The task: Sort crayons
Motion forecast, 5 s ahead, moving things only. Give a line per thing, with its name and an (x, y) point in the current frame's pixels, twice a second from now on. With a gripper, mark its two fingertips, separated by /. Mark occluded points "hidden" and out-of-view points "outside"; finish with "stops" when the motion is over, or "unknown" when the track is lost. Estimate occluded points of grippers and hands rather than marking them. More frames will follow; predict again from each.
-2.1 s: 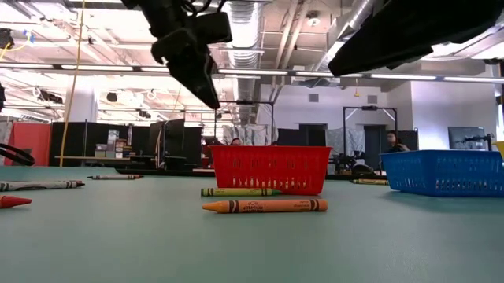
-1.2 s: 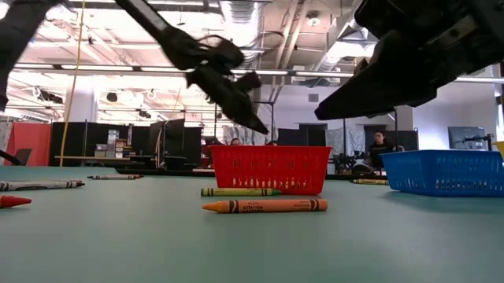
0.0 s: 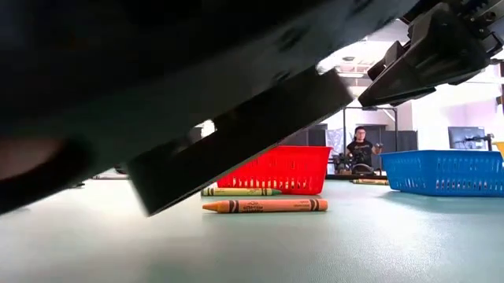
orange crayon: hidden hidden hidden hidden hidden hidden hidden (260, 128) (272, 67) (288, 29) (335, 55)
robot's left gripper: (270, 175)/(271, 175) (258, 180)/(258, 179) (272, 175)/(270, 177) (276, 172)/(275, 174) (269, 176)/(268, 177) (250, 184)/(249, 184) (246, 184)/(246, 184) (242, 153)/(242, 152) (256, 78)/(256, 77) (242, 7)/(241, 6) (324, 70)/(324, 70)
robot's right gripper: (370, 96)/(361, 102) (372, 89)/(362, 97) (369, 89)/(360, 97) (365, 99)/(356, 105) (364, 97)/(356, 103) (366, 97)/(357, 103) (380, 90)/(370, 99) (381, 43)/(371, 53) (362, 46)/(355, 52) (375, 64)/(367, 69) (427, 30)/(411, 39)

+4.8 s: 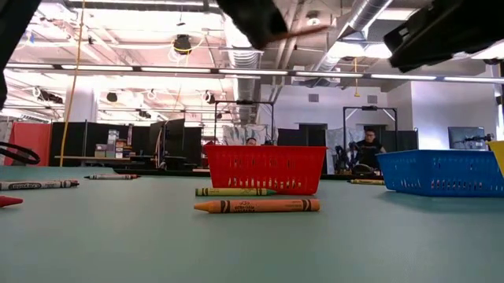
orange crayon: (296, 33) (387, 81) (436, 99) hidden hidden hidden hidden hidden hidden hidden hidden
robot's left gripper: (265, 47)/(264, 46) (362, 99)/(362, 99) (415, 122)/(416, 122) (414, 122)/(421, 121) (338, 89)/(343, 89) (263, 63)/(266, 62) (193, 87)/(194, 87) (155, 110)/(157, 110) (175, 85)/(176, 82) stops
robot's right gripper: (406, 55)/(393, 61) outside outside outside outside (399, 23)/(390, 32) (331, 92)/(330, 96) (298, 121)/(300, 124) (348, 159)/(352, 159) (362, 173)/(365, 172) (371, 185)/(373, 185)

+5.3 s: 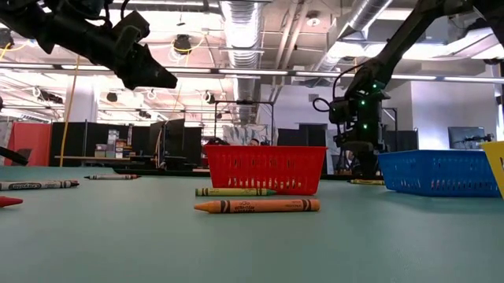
orange crayon: (369, 181) (335, 139) (301, 96) (408, 88) (435, 120) hidden hidden hidden hidden hidden hidden
robot's left gripper: (176, 84)/(177, 80) (180, 73)/(182, 67) (182, 69)/(182, 63) (181, 72)/(181, 66) (182, 68)/(182, 61) (181, 71)/(181, 62) (180, 73)/(181, 64) (156, 86)/(152, 73) (126, 151)/(129, 151) (122, 143)/(124, 135) (78, 146)/(81, 140)
robot's right gripper: (372, 184)/(373, 184) (348, 134)/(349, 134) (293, 81)/(293, 81) (397, 79)/(396, 80) (433, 124)/(432, 124) (424, 120)/(423, 120) (423, 122)/(416, 121) (387, 84)/(381, 89) (362, 47)/(356, 56) (368, 49)/(361, 59) (367, 46)/(359, 56)

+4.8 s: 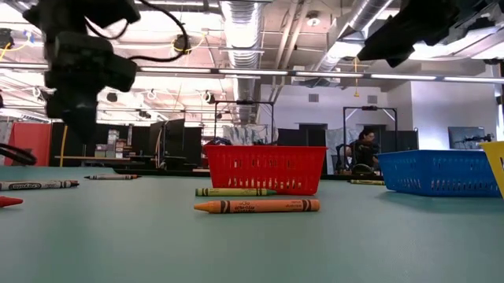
black crayon with gray wrapper: (35, 186) (35, 186) (35, 186) (44, 181) (88, 160) (133, 138) (160, 125) hidden hidden hidden hidden
robot's left gripper: (89, 141)/(92, 133) (72, 165)/(74, 163) (76, 176)/(77, 176) (71, 188)/(70, 190) (79, 188)/(79, 189) (126, 175)/(126, 175) (263, 13)/(263, 11) outside outside outside outside
robot's right gripper: (367, 46)/(359, 55) (367, 47)/(360, 56) (367, 47)/(360, 56) (368, 48)/(360, 57) (368, 48)/(360, 57) (367, 47)/(360, 56) (377, 42)/(368, 52) outside/(395, 1) outside outside/(415, 3) outside/(413, 4)

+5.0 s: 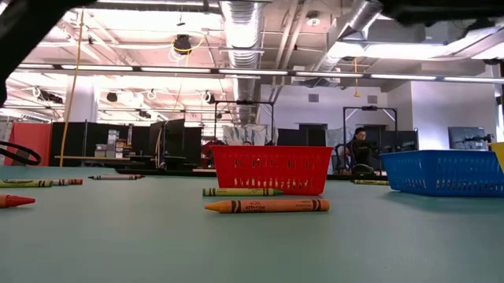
orange crayon: (122, 176) (122, 176) (122, 176) (122, 176) (122, 176) (122, 176) (122, 176) (142, 171) (239, 143) (337, 116) (420, 111)
robot's left gripper: outside (270, 93)/(266, 95) (174, 113)/(174, 116) (131, 154)/(132, 156) (135, 149)/(142, 150) (129, 171)/(135, 172) (130, 177)/(134, 178) (133, 177)/(133, 177) (210, 132)/(211, 131) (321, 73)/(322, 73) (439, 95)/(440, 94)
robot's right gripper: outside/(413, 4) (419, 18)/(407, 27) (406, 57)/(394, 62) (412, 31)/(391, 39) (404, 38)/(386, 46) (405, 37)/(386, 46) (405, 37)/(386, 46) (405, 37)/(387, 47) (405, 37)/(387, 46) (420, 22)/(399, 35) outside

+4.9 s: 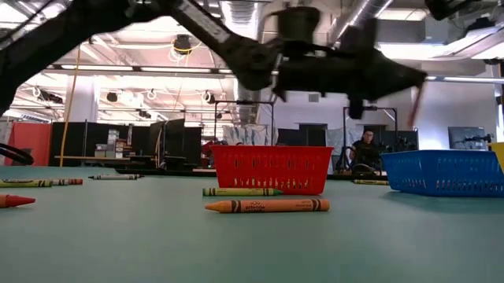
orange crayon: (417, 103) (432, 141) hidden hidden hidden hidden hidden hidden hidden hidden hidden
robot's left gripper: (426, 77)/(427, 76) (442, 116)/(445, 112) (395, 104)/(402, 97) (262, 99)/(264, 101) (200, 71)/(202, 71) (161, 62)/(159, 55) (146, 68)/(144, 61) (143, 71)/(143, 64) (139, 103)/(138, 100) stops
robot's right gripper: outside outside outside (392, 33)/(378, 41) (300, 83)/(293, 91) (264, 116)/(259, 119) (297, 90)/(293, 94) (307, 143)/(309, 143) (342, 163)/(346, 164) (351, 180)/(355, 179) (360, 185)/(360, 185)

